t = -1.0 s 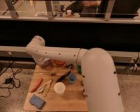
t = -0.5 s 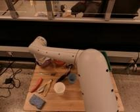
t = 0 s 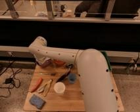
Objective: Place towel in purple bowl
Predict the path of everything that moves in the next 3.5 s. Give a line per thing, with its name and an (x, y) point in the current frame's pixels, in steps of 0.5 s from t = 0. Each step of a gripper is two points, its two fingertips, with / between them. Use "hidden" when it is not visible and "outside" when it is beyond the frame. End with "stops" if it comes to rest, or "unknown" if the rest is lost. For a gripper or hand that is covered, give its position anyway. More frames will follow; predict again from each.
blue and white towel: (44, 59) (42, 59) (41, 57) (40, 57) (41, 58) (43, 61) stops
robot's right gripper: (41, 62)/(39, 61) (40, 63)/(38, 62) (38, 60)/(36, 59) (39, 60)/(36, 58) (42, 62)/(33, 56) stops

